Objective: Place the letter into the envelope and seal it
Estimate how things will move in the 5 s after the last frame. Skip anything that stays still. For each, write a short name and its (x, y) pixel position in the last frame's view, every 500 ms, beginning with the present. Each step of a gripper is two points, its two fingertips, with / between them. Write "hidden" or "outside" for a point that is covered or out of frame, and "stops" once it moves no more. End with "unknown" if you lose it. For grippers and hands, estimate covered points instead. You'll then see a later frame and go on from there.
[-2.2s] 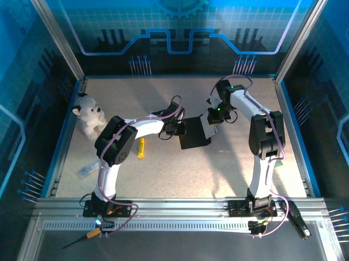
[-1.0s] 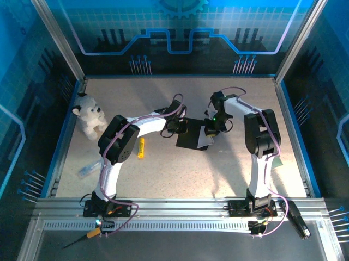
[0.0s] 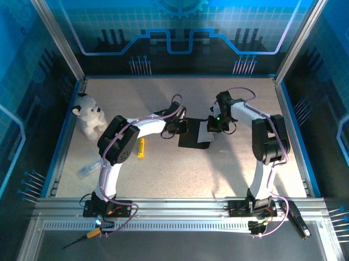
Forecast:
folded white letter: (206, 132) (209, 134) (211, 133) (209, 133) (208, 133) (207, 134) (207, 134) (208, 135) (209, 136) (211, 137) (211, 134)
robot's right gripper: (209, 131)/(209, 132) (212, 134)/(212, 134) (215, 133)/(215, 133) (211, 134)/(212, 134) (211, 134)/(212, 134) (215, 133)/(215, 133) (212, 132)/(213, 132) (212, 131)/(212, 131) (216, 134)/(216, 134) (214, 137)/(214, 137) (212, 134)/(213, 134)

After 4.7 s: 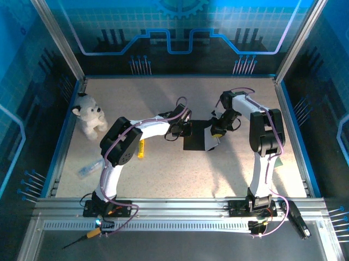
folded white letter: (212, 138) (211, 132) (209, 137) (208, 136) (208, 136) (207, 136) (205, 136) (204, 135) (203, 134) stops
robot's left gripper: (188, 133)/(189, 133) (188, 133)/(189, 133) (188, 133)/(189, 133) (188, 134)/(188, 134) (188, 134)/(188, 134) (186, 136)/(186, 136) (181, 139)/(182, 139) (177, 139)/(177, 139) stops
robot's right gripper: (213, 137)/(213, 137) (212, 132)/(212, 132) (208, 138)/(209, 138) (210, 135)/(210, 135) (208, 136)/(208, 137) (206, 136)/(206, 136) (204, 135)/(205, 135) (205, 136)/(205, 136) (203, 135)/(203, 135) (198, 133)/(199, 134) (200, 132)/(203, 134)

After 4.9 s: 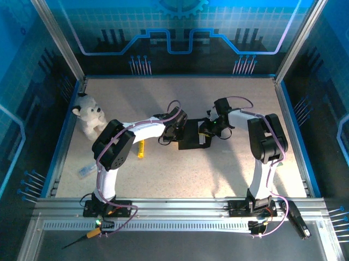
black envelope: (195, 134) (198, 134) (198, 134) (198, 135) (197, 135) (198, 135) (198, 135) (198, 135) (198, 135) (198, 135) (202, 134)
robot's left gripper: (178, 139)/(178, 139) (178, 139)/(178, 139) (182, 131)/(182, 131) (181, 130)/(182, 130) (182, 129)/(182, 129) (182, 130)/(182, 130) (182, 130)/(182, 130) (182, 130)/(182, 130) (182, 130)/(182, 130) (182, 130)/(182, 130) (184, 131)/(187, 131)
robot's right gripper: (199, 133)/(201, 134) (202, 132)/(207, 134) (205, 132)/(206, 132) (204, 133)/(205, 133) (203, 134)/(203, 134) (206, 129)/(210, 131) (204, 133)/(209, 135) (202, 133)/(206, 135) (199, 133)/(203, 134) (204, 128)/(208, 130) (209, 121)/(215, 124)

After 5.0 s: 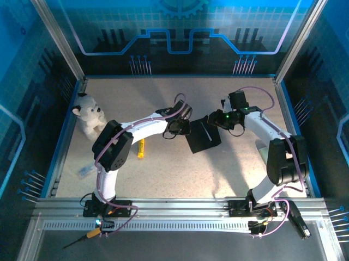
yellow glue stick: (141, 148) (141, 148) (141, 148) (141, 148) (141, 148) (141, 148) (142, 147) (144, 144) (147, 140) (152, 136) (155, 135)
yellow glue stick cap: (142, 140) (142, 140) (142, 140) hidden hidden hidden hidden hidden hidden (154, 127) (158, 126)
robot's left gripper: (183, 131)/(187, 131) (161, 119)/(179, 119) (127, 136)/(147, 133) (131, 148)/(146, 146) (135, 147)/(145, 147) (136, 149)/(145, 150) (138, 149)/(145, 149) (139, 148)/(143, 149) (146, 139)/(150, 139) (151, 136)/(155, 136) (155, 134)/(158, 135)
robot's right gripper: (209, 122)/(215, 124) (213, 117)/(228, 122) (212, 114)/(226, 116) (202, 120)/(217, 121) (205, 126)/(220, 126) (207, 128)/(222, 129) (208, 129)/(222, 130) (208, 129)/(222, 130) (207, 128)/(220, 129) (206, 129)/(218, 130) (203, 127)/(214, 128)

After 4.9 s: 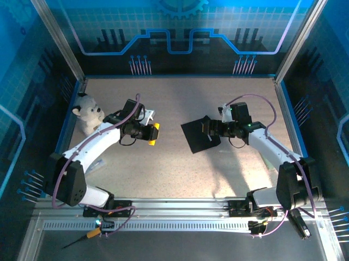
yellow glue stick: (154, 135) (162, 134) (169, 134) (175, 132) (176, 132) (177, 132) (179, 132) (180, 134) (178, 140) (177, 146) (178, 145)
yellow glue stick cap: (156, 126) (165, 126) (173, 125) (179, 124) (180, 124) (181, 124) (182, 124) (184, 124) hidden hidden hidden
robot's left gripper: (153, 135)/(157, 135) (164, 134)/(167, 135) (173, 131)/(175, 132) (175, 131)/(177, 132) (176, 130)/(179, 132) (177, 131)/(180, 132) (179, 131)/(181, 132) (181, 132)/(183, 134) (178, 145)/(180, 147) stops
robot's right gripper: (204, 128)/(216, 129) (186, 120)/(196, 119) (175, 123)/(183, 122) (175, 123)/(180, 123) (174, 121)/(178, 121) (177, 121)/(179, 121) (179, 120)/(182, 121) (181, 121)/(183, 121) (196, 106)/(199, 106) (215, 111)/(219, 112) (228, 125)/(232, 126)

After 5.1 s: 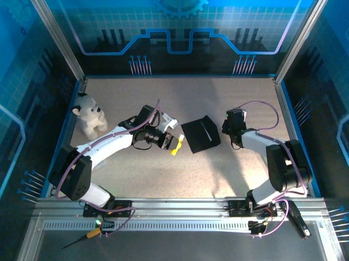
yellow glue stick: (178, 145) (179, 144) (180, 143) (180, 142) (180, 137) (179, 121) (178, 112) (177, 110) (174, 108) stops
robot's left gripper: (178, 145)/(180, 146) (179, 144)/(181, 145) (180, 142)/(182, 143) (180, 143)/(182, 144) (181, 137)/(183, 137) (180, 121)/(182, 121) (179, 111)/(181, 111) (179, 109)/(180, 108) (175, 108)/(176, 107) stops
robot's right gripper: (229, 125)/(232, 126) (230, 127)/(234, 128) (229, 125)/(234, 127) (228, 126)/(234, 128) (226, 111)/(239, 116) (215, 112)/(228, 114) (204, 119)/(211, 119) (187, 126)/(191, 124) (176, 124)/(182, 121) (172, 123)/(178, 121) (170, 121)/(175, 120)

